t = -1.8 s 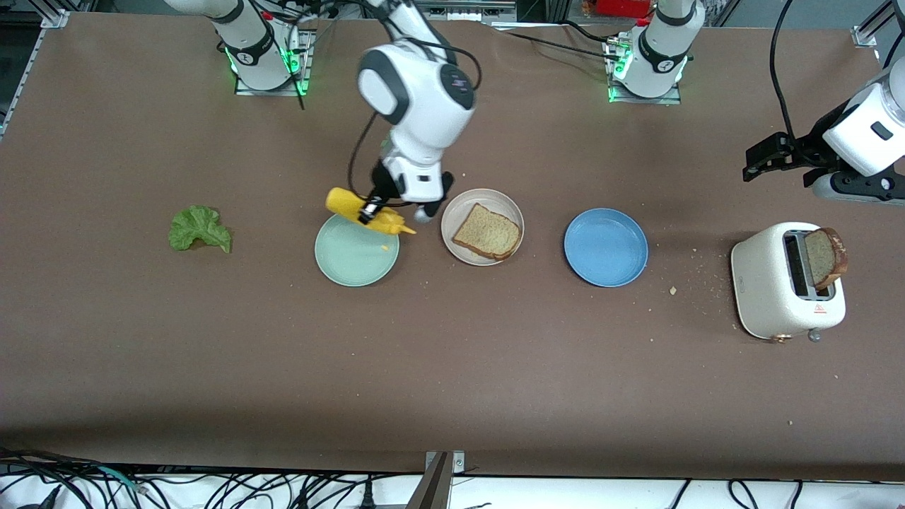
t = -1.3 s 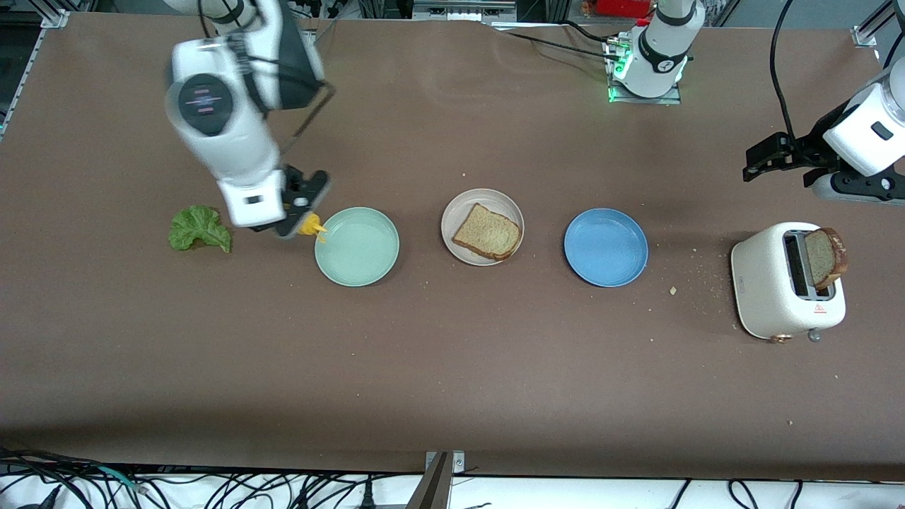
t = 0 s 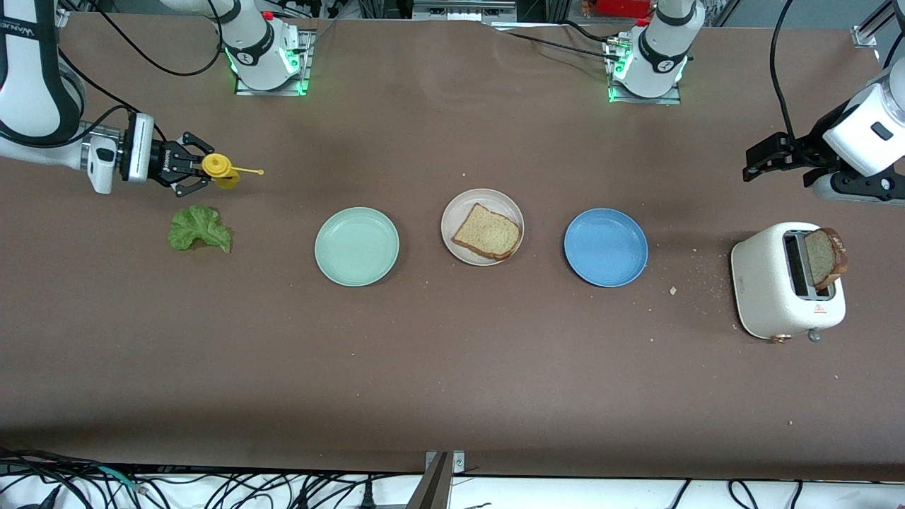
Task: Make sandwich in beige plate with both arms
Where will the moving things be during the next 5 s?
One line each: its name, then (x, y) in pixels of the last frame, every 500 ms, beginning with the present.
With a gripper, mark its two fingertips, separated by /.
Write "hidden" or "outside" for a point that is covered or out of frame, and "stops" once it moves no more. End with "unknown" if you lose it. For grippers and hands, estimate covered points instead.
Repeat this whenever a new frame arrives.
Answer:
yellow mustard bottle: (221, 170) (229, 176) (253, 187) (248, 187) (258, 181) stops
robot's right gripper: (232, 174)/(232, 171) (239, 180)/(239, 176) (264, 190)/(264, 187) (259, 190)/(259, 188) (269, 181)/(269, 179) (270, 180)/(270, 178) (271, 183)/(272, 173) (264, 197)/(265, 162) (240, 204)/(242, 167) (196, 209)/(203, 172) (159, 230)/(183, 203)

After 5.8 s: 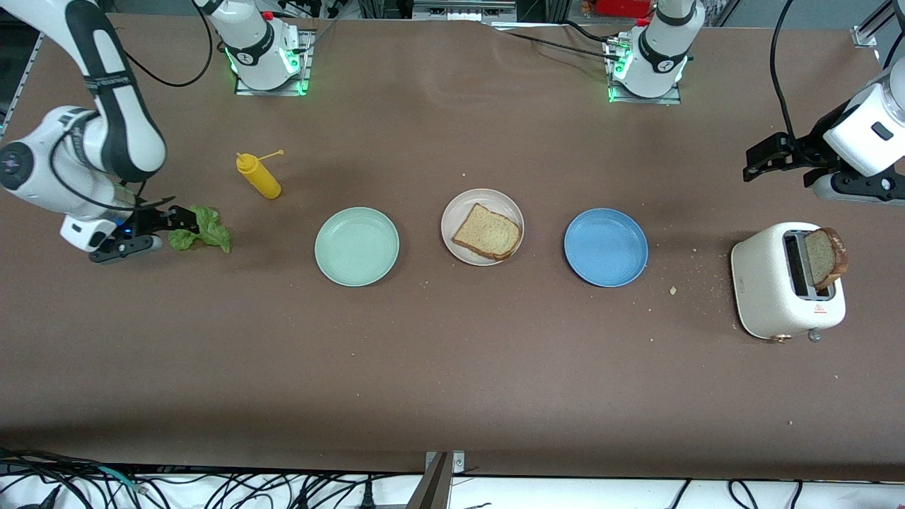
green lettuce leaf: (199, 229) (199, 229) (197, 231) (195, 233) (178, 236) (216, 229) (294, 216) (393, 204) (457, 200) (478, 213) (481, 222)
robot's right gripper: (161, 239)/(197, 229) (170, 234)/(206, 225) (183, 236)/(214, 227) (197, 234)/(203, 232) (184, 236)/(186, 235) (200, 232)/(203, 232) (300, 214)/(303, 215) (399, 208)/(401, 210) (462, 205)/(463, 207) (488, 220)/(490, 222) (489, 225)/(491, 227)

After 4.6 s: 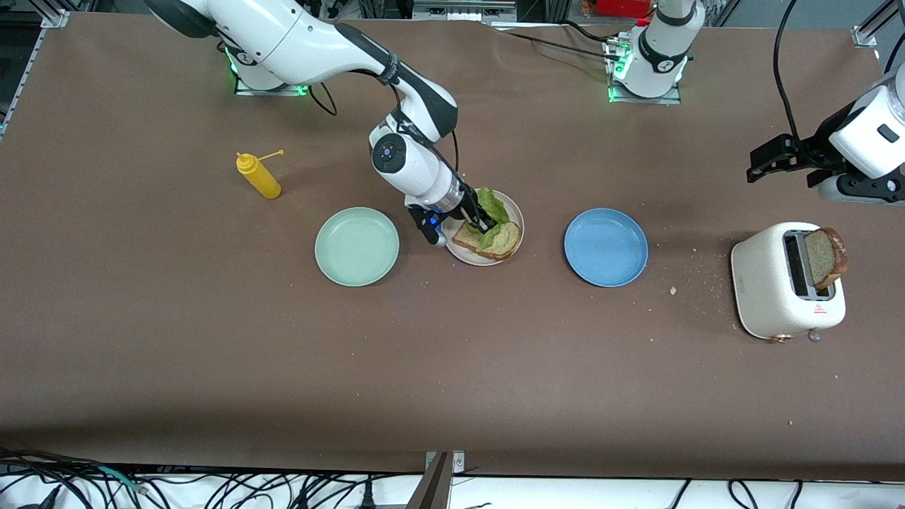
robot's right gripper: (491, 221)/(492, 223) (486, 227)/(488, 229) (480, 227)/(487, 236) (471, 220)/(491, 243) (402, 218)/(430, 243) (256, 226)/(297, 240) (167, 242)/(214, 244) (118, 222)/(169, 222) (110, 220)/(162, 220) (103, 221)/(155, 221) (62, 217)/(117, 221)

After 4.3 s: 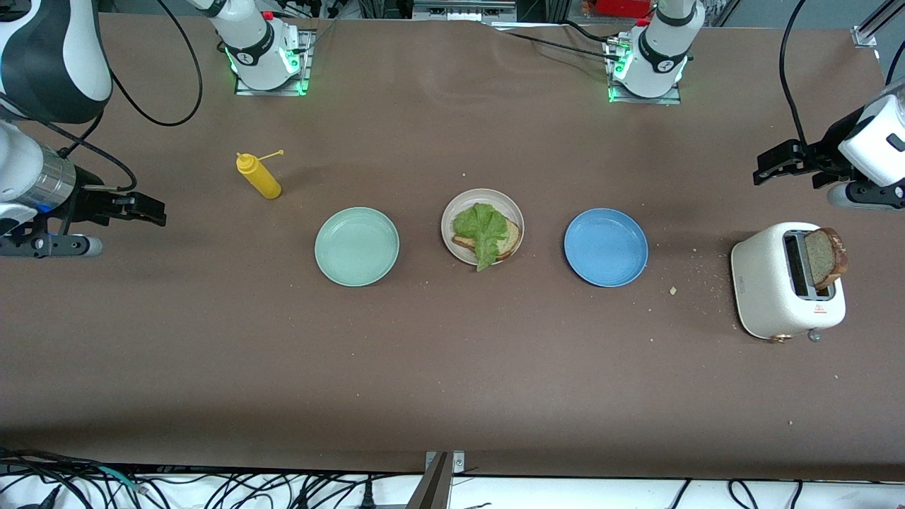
brown-crusted bread slice: (823, 259) (823, 259) (823, 259) (823, 259) (823, 259) (823, 259) (823, 259) (821, 259) (820, 260) (836, 256) (792, 238)
robot's left gripper: (757, 178)/(812, 182) (757, 178)/(812, 182) (757, 178)/(812, 182) (757, 178)/(812, 182) (756, 176)/(811, 180) (772, 189)/(826, 190) (821, 238)/(873, 240) (808, 259)/(859, 263) (806, 248)/(832, 250) (846, 242)/(851, 242) (816, 223)/(821, 224)
robot's right gripper: (109, 220)/(161, 220) (75, 221)/(129, 224) (62, 211)/(116, 215) (65, 211)/(120, 215) (66, 211)/(120, 215) (73, 210)/(127, 215) (96, 209)/(149, 213) stops

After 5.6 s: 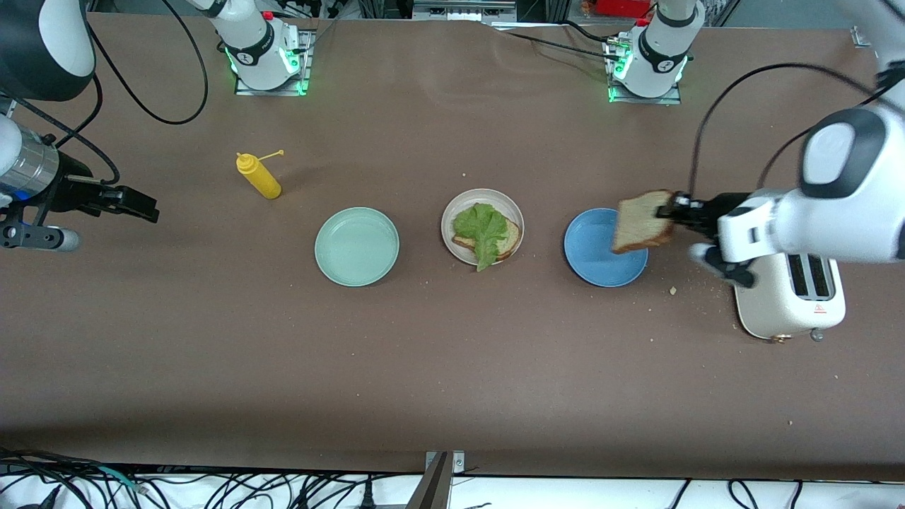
brown-crusted bread slice: (643, 222) (576, 217) (509, 212) (495, 223) (499, 229) stops
robot's left gripper: (657, 211)/(659, 213) (547, 207)/(549, 208) (513, 206)/(514, 207) (509, 219)/(512, 226) (527, 218)/(536, 242) (550, 223)/(564, 251) (614, 237)/(646, 262) (669, 224)/(723, 232) (735, 185)/(793, 185) (733, 173)/(789, 172) (727, 172)/(784, 172)

